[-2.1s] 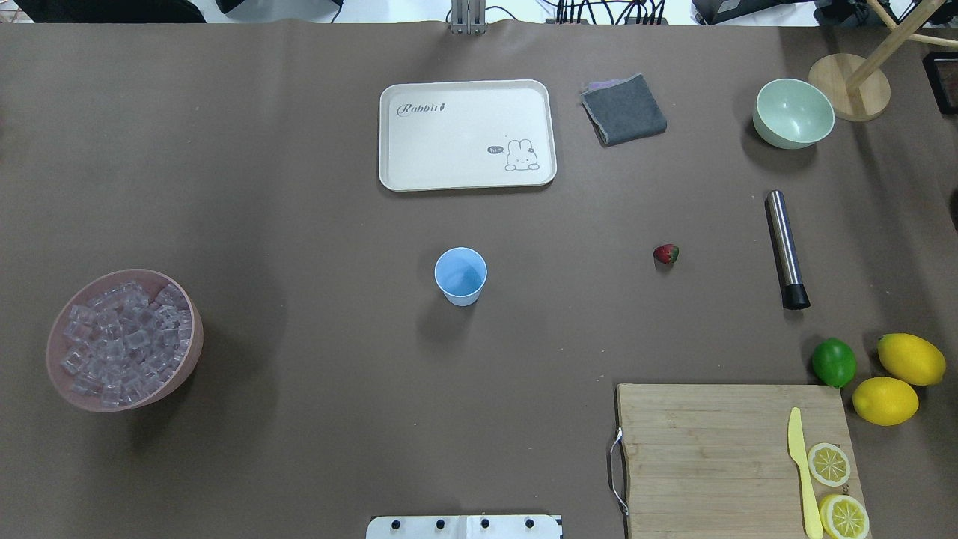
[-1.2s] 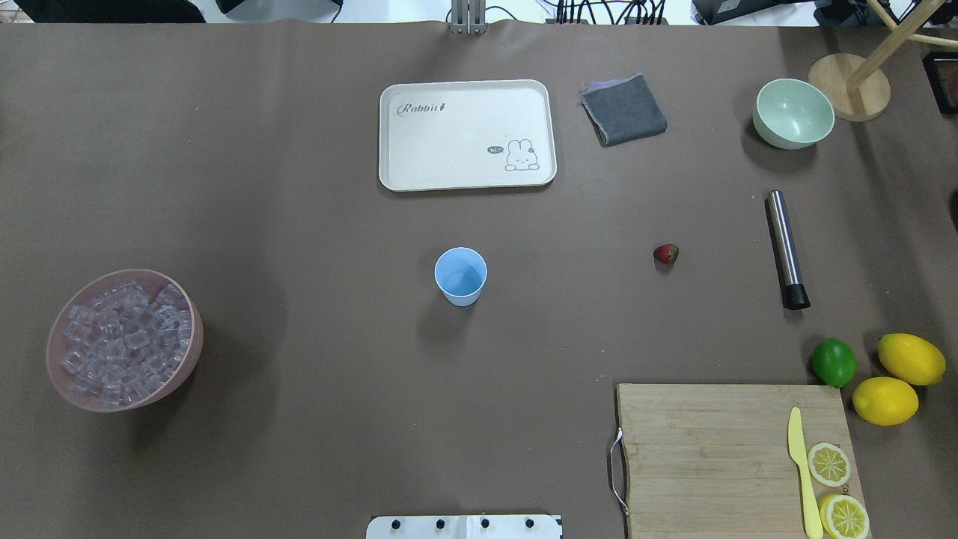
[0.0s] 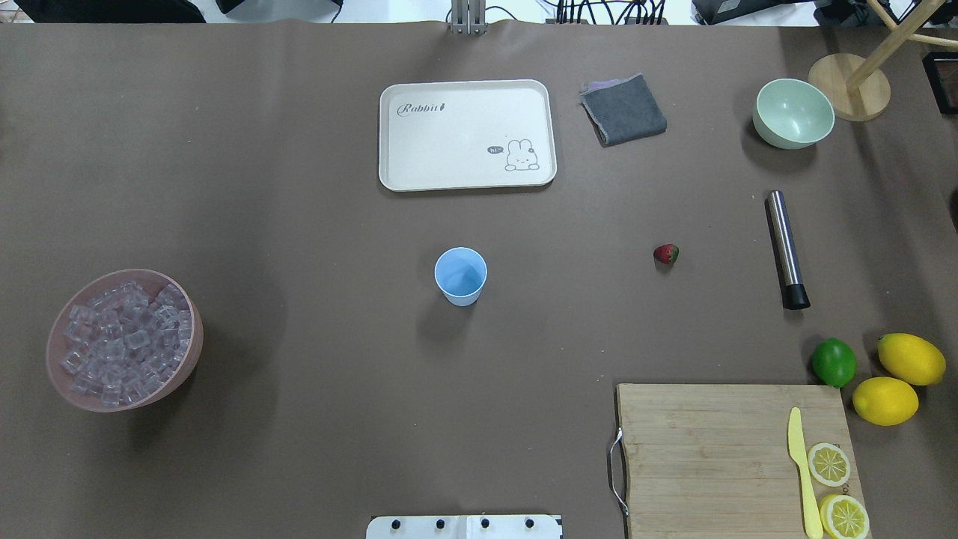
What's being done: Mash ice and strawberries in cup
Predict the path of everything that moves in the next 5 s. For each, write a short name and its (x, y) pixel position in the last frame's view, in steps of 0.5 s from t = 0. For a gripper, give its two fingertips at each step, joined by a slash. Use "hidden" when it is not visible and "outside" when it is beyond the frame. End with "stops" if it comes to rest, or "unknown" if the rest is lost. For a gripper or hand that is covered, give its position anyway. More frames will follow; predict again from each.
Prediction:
robot's left gripper: outside outside outside outside outside/(58, 280) (59, 315)/(118, 333) (94, 314)/(142, 329) (104, 311)/(150, 328) (107, 309)/(151, 330) (116, 310)/(155, 329) (125, 315)/(162, 334)

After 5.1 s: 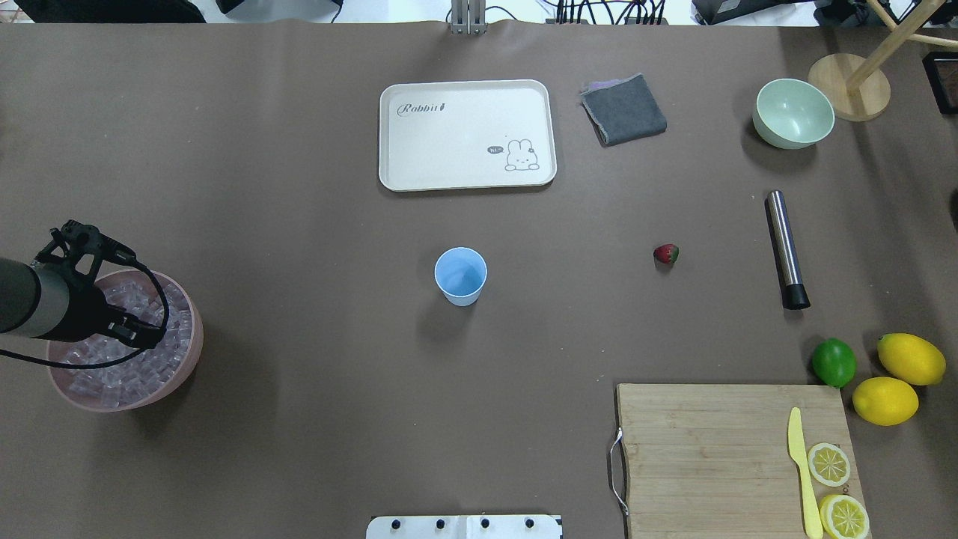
first clear ice cube: (156, 344) (156, 344) (156, 344) (154, 346) (168, 320) (182, 293) (291, 262) (424, 254) (473, 279) stops
robot's left gripper: (126, 316)/(163, 335) (124, 319)/(161, 338) (126, 325)/(163, 344) (133, 329)/(161, 344) (133, 330)/(147, 337) (151, 290)/(166, 297) (288, 235)/(303, 239) (412, 248)/(429, 251) (452, 267)/(468, 270) stops

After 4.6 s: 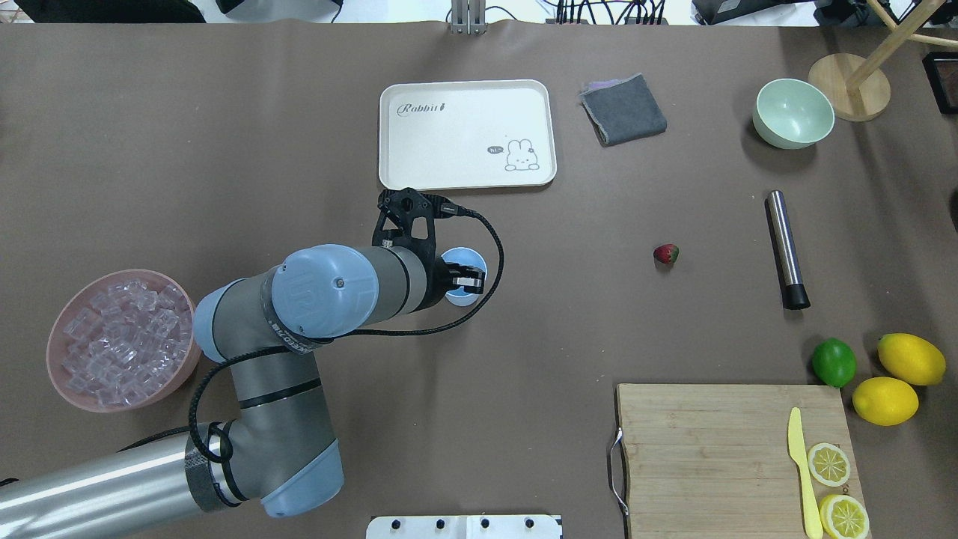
robot's left gripper: (455, 270)/(471, 273) (459, 265)/(474, 267) (446, 256)/(486, 263) (400, 241)/(452, 250) (231, 225)/(289, 244) (93, 264)/(155, 283) (48, 285)/(106, 309) (76, 317)/(120, 343) (80, 334)/(116, 358) (69, 343)/(102, 369) (70, 346)/(100, 369)

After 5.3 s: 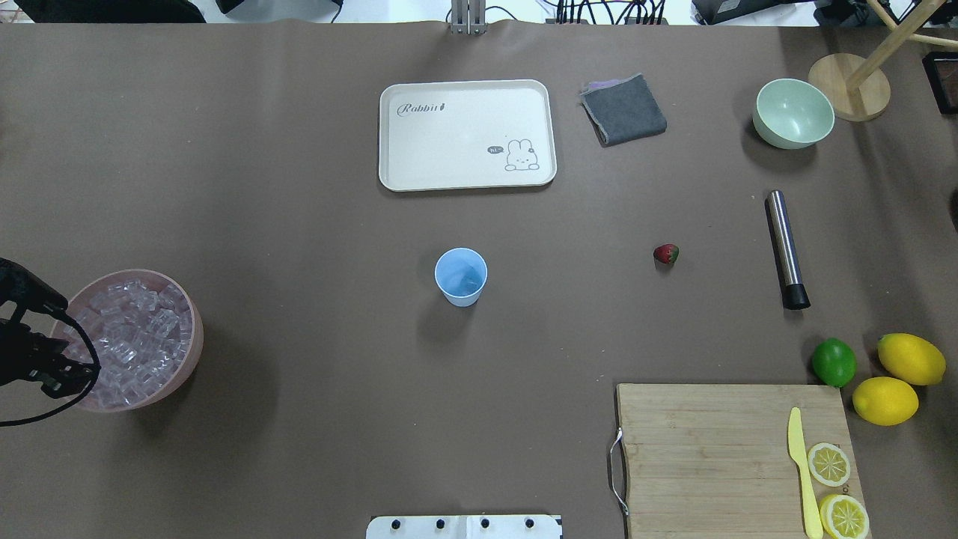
second clear ice cube: (88, 376) (88, 376) (88, 376) (88, 376) (88, 376) (87, 369) (108, 342) (183, 294) (316, 251) (432, 265) (459, 279)
robot's left gripper: (66, 348)/(97, 371) (66, 357)/(96, 380) (70, 363)/(98, 386) (74, 365)/(97, 384) (75, 365)/(97, 383) (82, 366)/(93, 375) (83, 344)/(94, 353) (185, 283)/(196, 291) (312, 232)/(324, 238) (426, 257)/(439, 262) (450, 265)/(463, 269)

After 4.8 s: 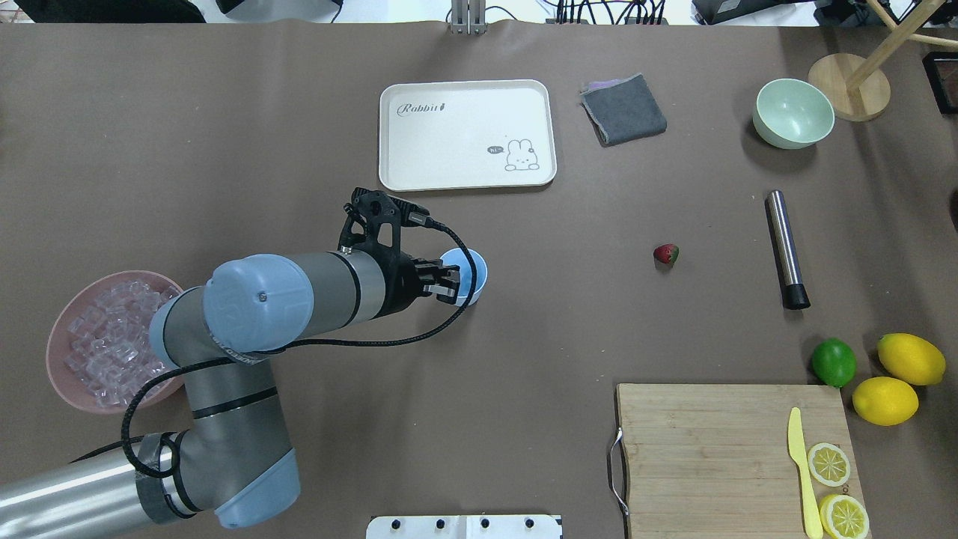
second clear ice cube: (455, 279) (469, 279) (475, 276) (471, 276) (463, 279) stops
robot's left gripper: (444, 267)/(457, 272) (456, 264)/(469, 268) (456, 260)/(474, 267) (442, 249)/(485, 264) (368, 236)/(421, 257) (200, 251)/(260, 270) (103, 286)/(170, 297) (94, 306)/(156, 327) (69, 328)/(125, 349) (72, 352)/(125, 371) (79, 367)/(124, 384)

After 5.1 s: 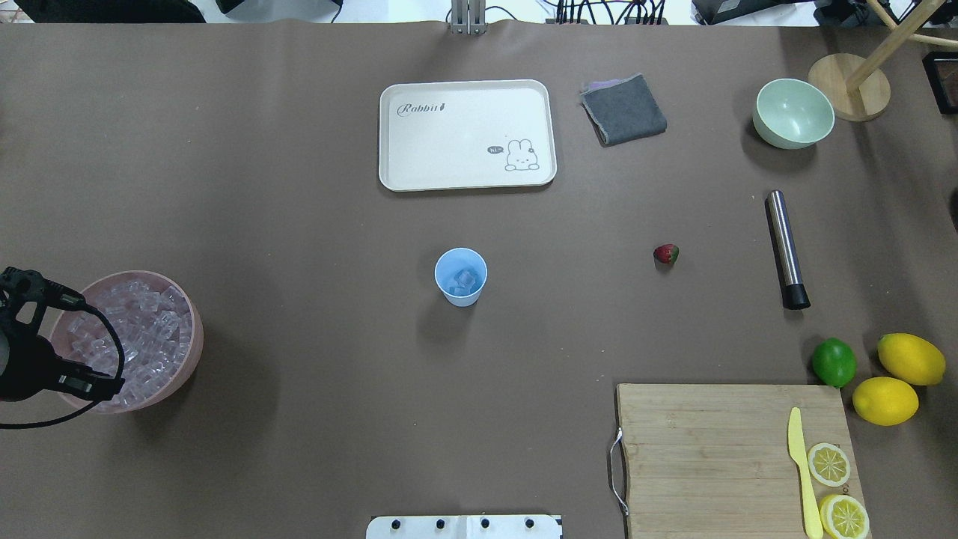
third clear ice cube: (111, 397) (111, 397) (111, 397) (111, 397) (111, 399) (111, 401) (111, 400) (107, 376) (130, 310) (266, 224) (394, 230)
robot's left gripper: (82, 370)/(122, 386) (89, 382)/(123, 396) (87, 384)/(121, 398) (87, 386)/(121, 400) (86, 388)/(120, 402) (89, 391)/(121, 405) (101, 395)/(114, 401) (100, 380)/(113, 386) (106, 307)/(120, 312) (257, 221)/(269, 224) (394, 221)/(407, 224)

